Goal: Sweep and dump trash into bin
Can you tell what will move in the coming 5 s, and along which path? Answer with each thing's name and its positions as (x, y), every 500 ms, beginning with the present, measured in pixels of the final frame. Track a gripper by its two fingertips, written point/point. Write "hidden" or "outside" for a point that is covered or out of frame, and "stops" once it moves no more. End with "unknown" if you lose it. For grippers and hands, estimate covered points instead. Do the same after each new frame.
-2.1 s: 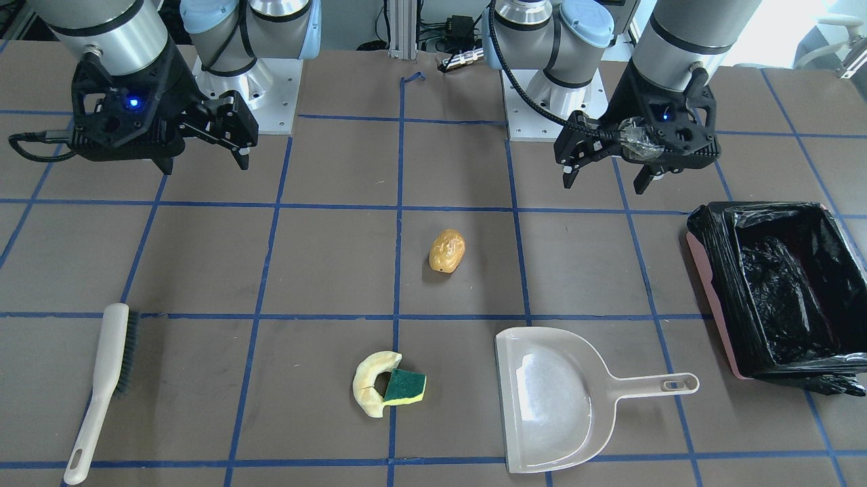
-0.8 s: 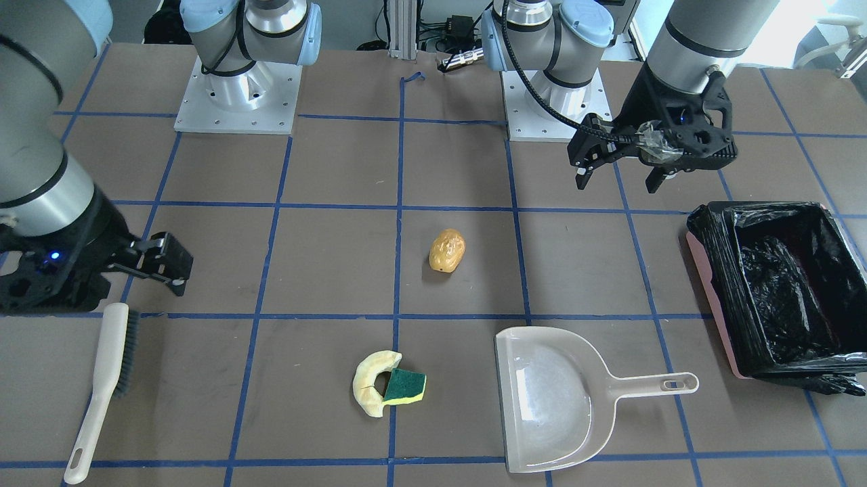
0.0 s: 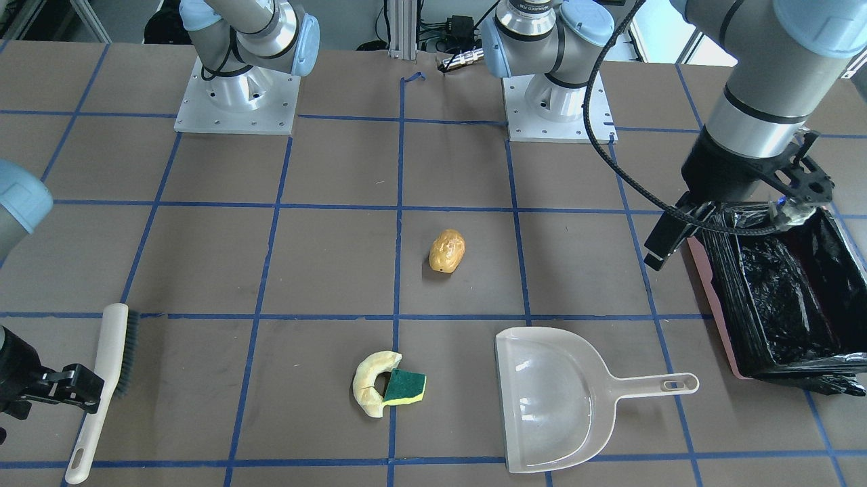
white hand brush: (103, 386) (103, 386) (103, 386) (103, 386) (103, 386) (107, 386) (116, 389) (159, 392) (220, 391) (277, 392) (304, 401)
white dustpan: (564, 396) (564, 396) (564, 396) (564, 396) (564, 396) (564, 396) (565, 393) (555, 392) (539, 394) (526, 395) (527, 398)
robot's left gripper: (688, 233)/(652, 266) (688, 272)/(666, 314) (673, 317)/(666, 366) (657, 353)/(661, 406) (657, 365)/(663, 418) (655, 369)/(661, 417) (654, 387)/(657, 406) (655, 385)/(657, 405) (629, 379)/(631, 398) (615, 377)/(619, 397) (617, 376)/(622, 395)
robot's right gripper: (95, 409)/(31, 414) (106, 436)/(46, 441) (117, 437)/(62, 442) (114, 439)/(71, 443) (114, 443)/(83, 447) (110, 444)/(92, 446) (109, 453)/(91, 455) (145, 464)/(125, 464) (215, 462)/(197, 459) (264, 462)/(247, 458) (291, 470)/(274, 465)

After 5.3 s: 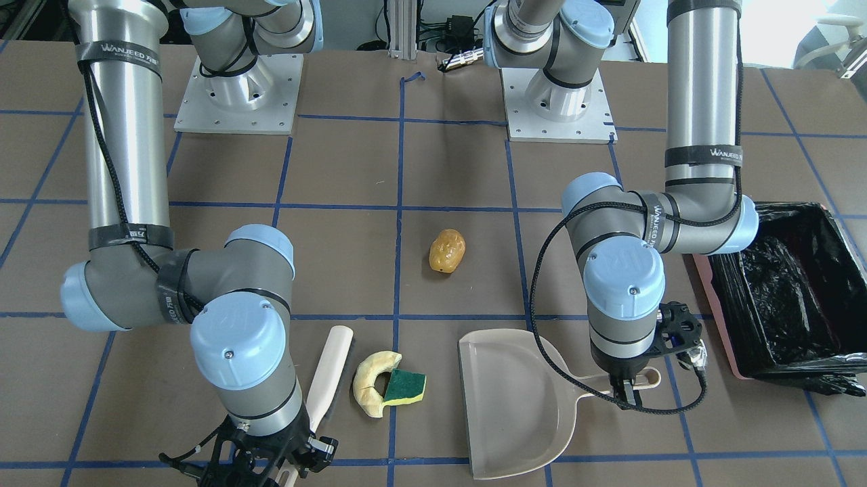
white hand brush: (318, 406) (343, 404) (370, 407) (404, 415) (446, 413) (445, 392) (410, 355) (374, 318) (354, 280) (357, 253) (372, 244)
white dustpan: (527, 399) (527, 399) (527, 399) (527, 399) (527, 399) (523, 395) (517, 388) (510, 381) (529, 355) (551, 316) (544, 286)
pale yellow curved peel: (371, 381) (385, 383) (406, 388) (441, 401) (477, 413) (489, 415) (482, 409) (475, 403) (492, 376) (514, 336) (510, 305)
green and yellow sponge: (405, 388) (418, 393) (438, 400) (473, 411) (511, 430) (523, 435) (517, 429) (511, 422) (527, 397) (546, 358) (541, 324)
robot's left gripper: (616, 375)/(621, 395) (615, 375)/(620, 394) (615, 375)/(620, 394) (615, 375)/(620, 394) (615, 375)/(620, 394) (616, 375)/(621, 394) (616, 374)/(621, 393) (605, 367)/(610, 386) (613, 346)/(616, 365) (644, 309)/(647, 327) (629, 277)/(632, 292)
robot's right gripper: (306, 470)/(289, 466) (331, 464)/(314, 460) (354, 467)/(338, 461) (389, 485)/(373, 479) (438, 481)/(422, 475) (454, 468)/(437, 462) (422, 445)/(405, 439) (362, 400)/(344, 394) (335, 340)/(319, 334) (337, 307)/(322, 302) (361, 298)/(346, 293)

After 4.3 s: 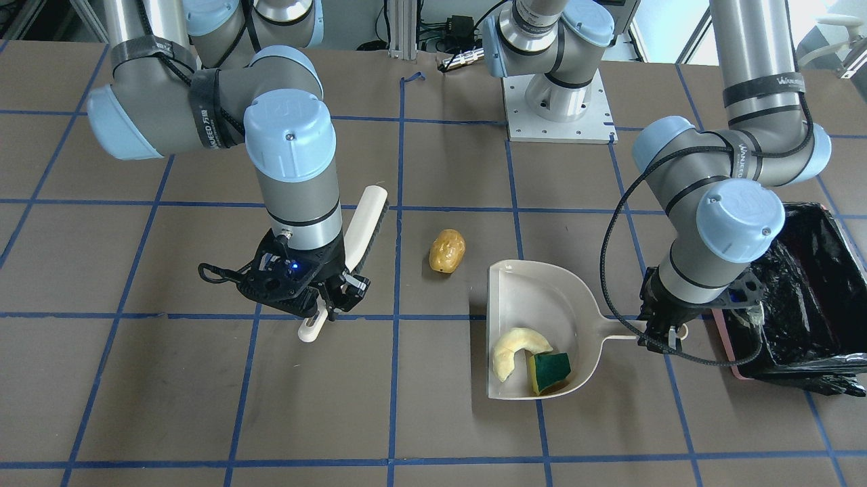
white hand brush: (351, 257) (366, 248) (378, 244) (386, 251) (395, 257) (411, 263) (434, 269) (456, 276) (460, 278) (445, 276) (430, 275)
white dustpan: (554, 329) (547, 299) (539, 276) (529, 268) (519, 260) (515, 257) stops
yellow-brown potato: (447, 250) (447, 250) (447, 250) (447, 250) (447, 250) (456, 252) (473, 254) (489, 256) (500, 252) (505, 244) (510, 235)
pale yellow curved peel: (516, 349) (512, 318) (506, 295) (498, 287) (489, 279) (490, 277) (499, 278) (508, 279) (509, 279) (504, 276) (498, 274)
green and yellow sponge: (549, 372) (543, 338) (536, 312) (527, 303) (519, 294) (517, 289) (521, 288) (525, 287) (524, 287) (520, 287) (515, 287)
robot's left gripper: (639, 326)/(642, 344) (637, 286)/(639, 302) (616, 264)/(619, 278) (608, 243)/(611, 257) (593, 239)/(596, 253) (590, 240)/(593, 254) stops
robot's right gripper: (334, 316)/(318, 311) (354, 301)/(339, 296) (364, 293)/(349, 289) (376, 293)/(361, 288) (387, 303)/(372, 299) (390, 313)/(375, 309) (410, 325)/(395, 322) (440, 334)/(426, 329) (459, 325)/(445, 320) (444, 324)/(430, 320) (431, 321)/(417, 318)

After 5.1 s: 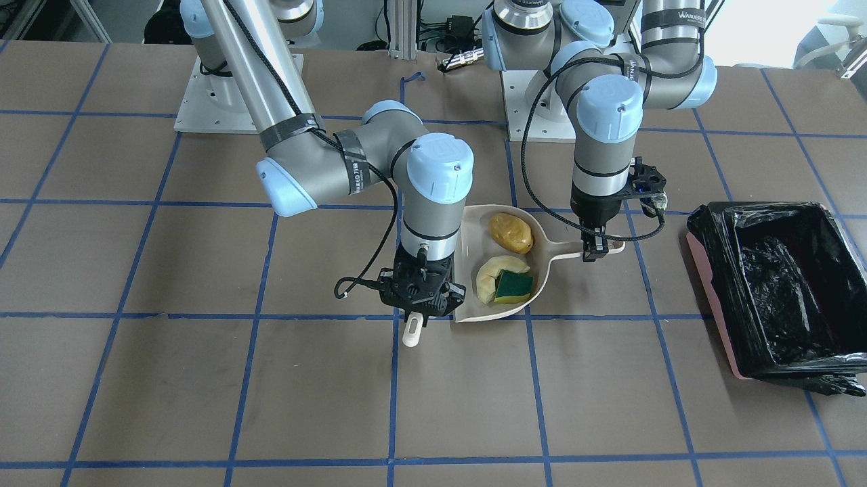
white hand brush: (427, 275) (322, 297) (218, 319) (113, 341) (64, 384) (60, 396) (63, 402) (67, 407) (72, 406) (78, 405) (79, 404)
white dustpan: (509, 260) (528, 262) (547, 264) (565, 266) (669, 265) (737, 259) (797, 253) (854, 248) (856, 265) (858, 283) (860, 297)
yellow-brown potato: (511, 233) (531, 233) (551, 234) (571, 234) (674, 235) (743, 230) (805, 223) (858, 219) (814, 247) (770, 276) (753, 290)
pale yellow curved peel: (497, 273) (516, 277) (535, 280) (553, 284) (654, 284) (723, 278) (786, 271) (842, 266) (813, 279) (784, 292) (770, 300)
green and yellow sponge: (513, 287) (534, 291) (554, 296) (575, 300) (678, 301) (746, 295) (806, 286) (861, 279) (855, 287) (849, 294) (847, 299)
robot's left gripper: (586, 245)/(589, 260) (580, 244)/(582, 258) (589, 245)/(592, 261) (656, 256)/(661, 273) (771, 264)/(778, 283) outside outside outside outside outside outside
robot's right gripper: (425, 322)/(410, 318) (353, 334)/(336, 331) (223, 370)/(204, 368) (108, 407)/(87, 407) (47, 466)/(26, 466) (39, 485)/(18, 485) outside outside outside (66, 484)/(47, 483) (69, 483)/(46, 482)

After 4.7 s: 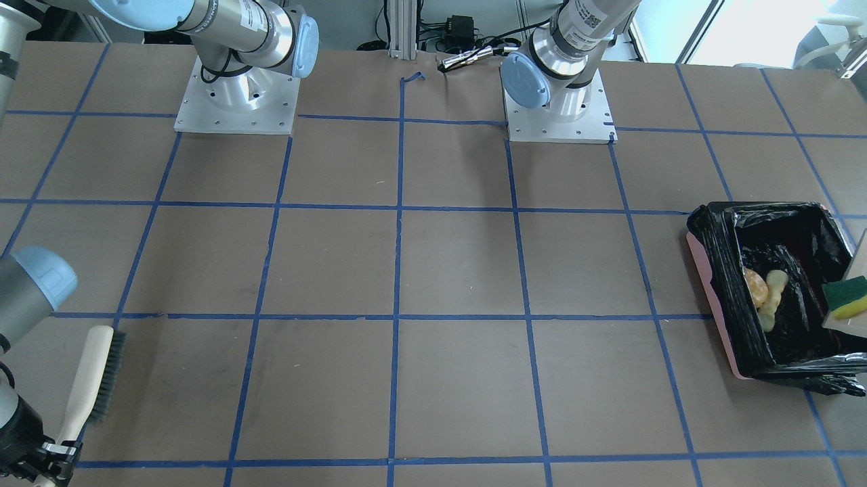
white dustpan: (859, 291) (861, 301) (863, 312) (861, 312) (848, 299) (822, 269) (775, 267) (705, 298) (634, 329) (601, 358) (583, 387)
green and yellow sponge: (847, 298) (847, 301) (848, 304) (835, 314) (825, 322) stops
robot's left gripper: outside outside outside outside outside outside outside (833, 296)/(832, 316) (754, 330)/(756, 349) (693, 358)/(696, 378) (674, 384)/(679, 403)
robot's right gripper: (66, 483)/(48, 483) (71, 482)/(44, 482) (74, 481)/(37, 480) (76, 479)/(25, 477) (73, 470)/(19, 469) (81, 408)/(21, 408) (171, 303)/(98, 310) (215, 215)/(139, 222) (212, 201)/(135, 207) (215, 193)/(139, 198) (218, 190)/(143, 195)

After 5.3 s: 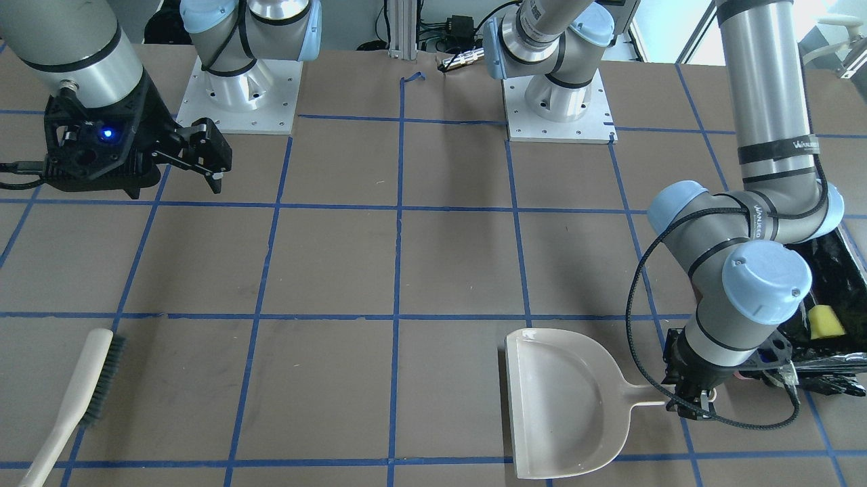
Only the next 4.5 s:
robot's left gripper: (668, 388)/(673, 407) (662, 387)/(668, 407) (657, 386)/(662, 405) (656, 386)/(660, 405) (655, 386)/(660, 405) (655, 383)/(660, 406) (649, 377)/(656, 414) (646, 367)/(639, 404) (663, 346)/(619, 374) (657, 296)/(599, 307)

